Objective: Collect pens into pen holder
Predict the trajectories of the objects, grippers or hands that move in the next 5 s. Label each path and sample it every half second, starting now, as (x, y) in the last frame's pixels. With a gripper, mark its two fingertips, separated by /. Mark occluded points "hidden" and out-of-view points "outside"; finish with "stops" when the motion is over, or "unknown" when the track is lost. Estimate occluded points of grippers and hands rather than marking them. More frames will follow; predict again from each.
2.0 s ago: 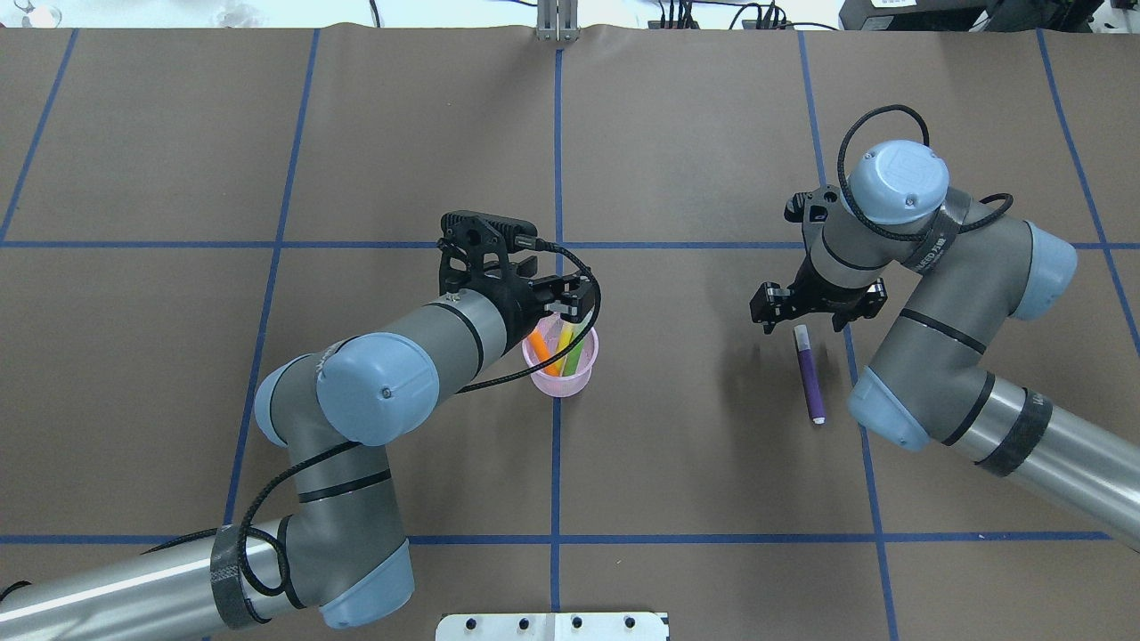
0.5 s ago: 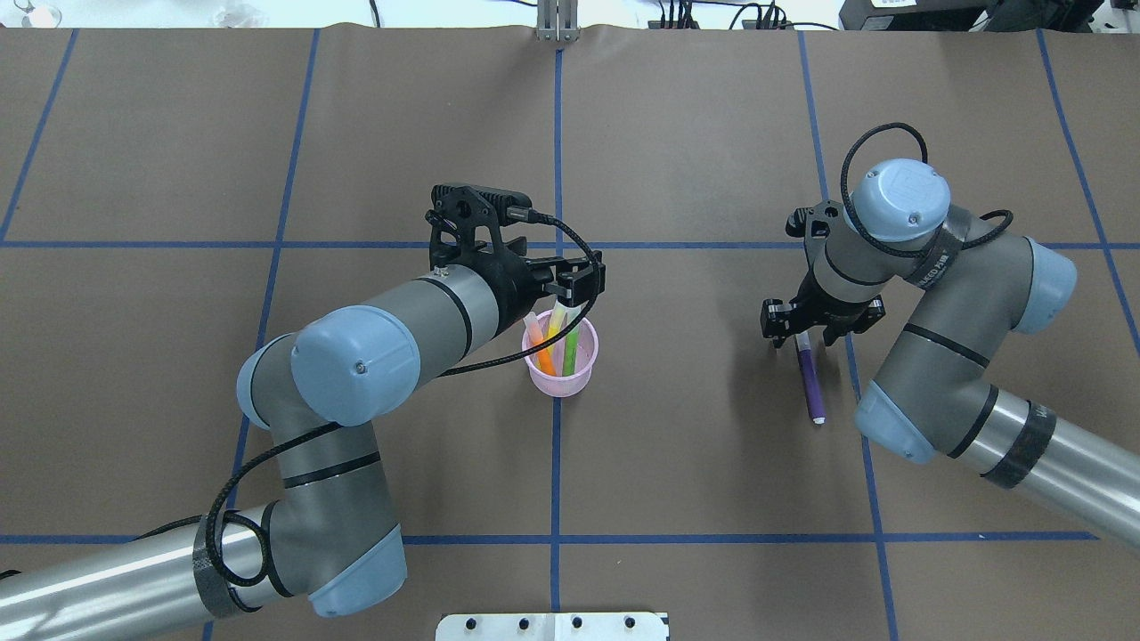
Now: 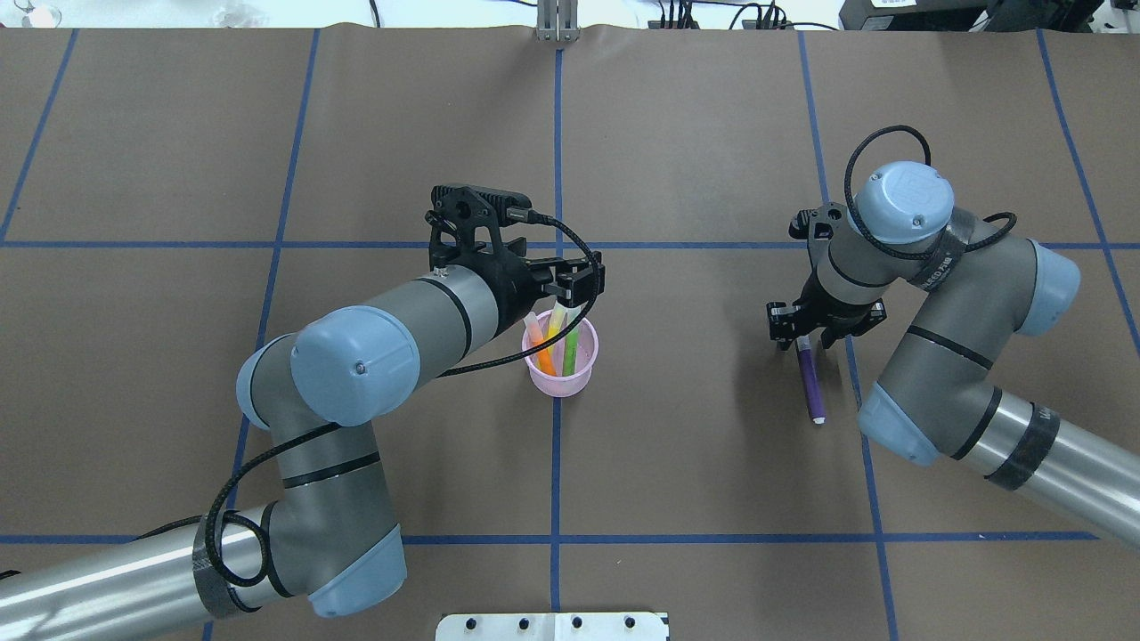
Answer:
purple pen: (810, 374) (810, 374) (807, 373) (798, 363) (779, 289) (741, 208) (661, 180) (587, 212) (565, 267) (559, 304) (556, 318)
robot's left gripper: (528, 246)/(597, 260) (530, 246)/(596, 259) (535, 245)/(595, 258) (502, 215)/(563, 226) (397, 194)/(460, 210) (270, 183)/(329, 199) (203, 168)/(261, 187) (195, 165)/(254, 183) stops
robot's right gripper: (784, 348)/(821, 346) (791, 349)/(815, 348) (793, 348)/(805, 347) (779, 326)/(791, 325) (768, 256)/(781, 256) (720, 154)/(733, 154) (633, 130)/(646, 129) (575, 168)/(589, 166) (550, 234)/(563, 230) (543, 273)/(556, 269) (541, 285)/(554, 281)

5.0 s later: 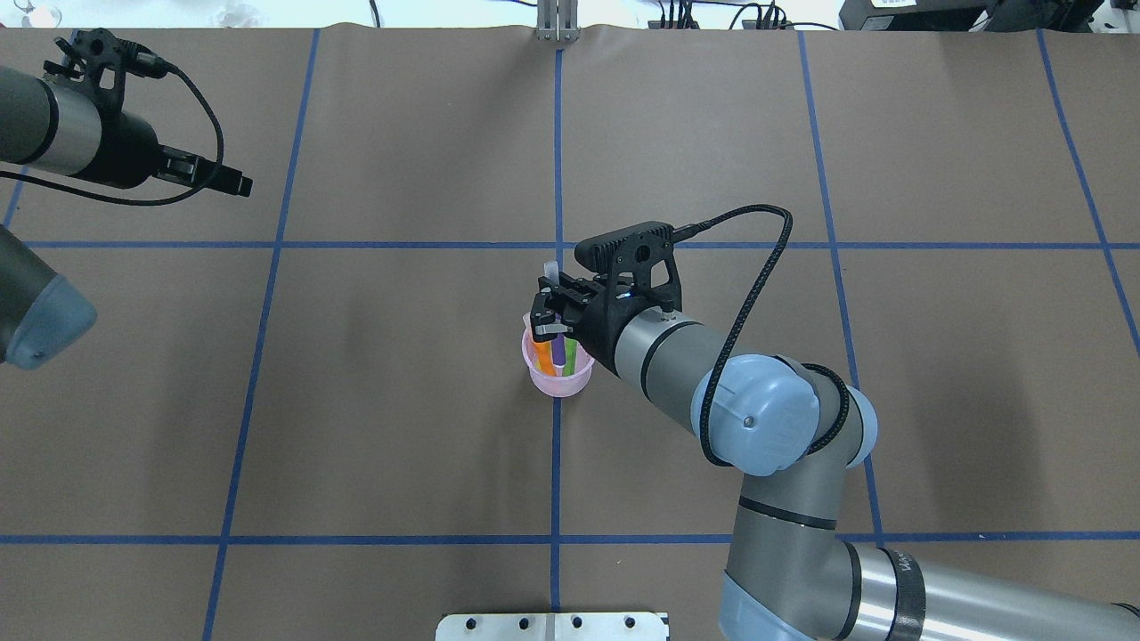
purple pen: (556, 319) (554, 346) stops
robot's left gripper: (191, 171)/(250, 188) (192, 171)/(250, 188) (119, 131)/(179, 148) outside/(28, 132) outside outside outside outside outside stops
robot's right gripper: (540, 285)/(554, 281) (522, 290)/(568, 277) (549, 262)/(623, 242) (764, 178)/(841, 174) (1016, 163)/(1097, 156) outside outside outside stops

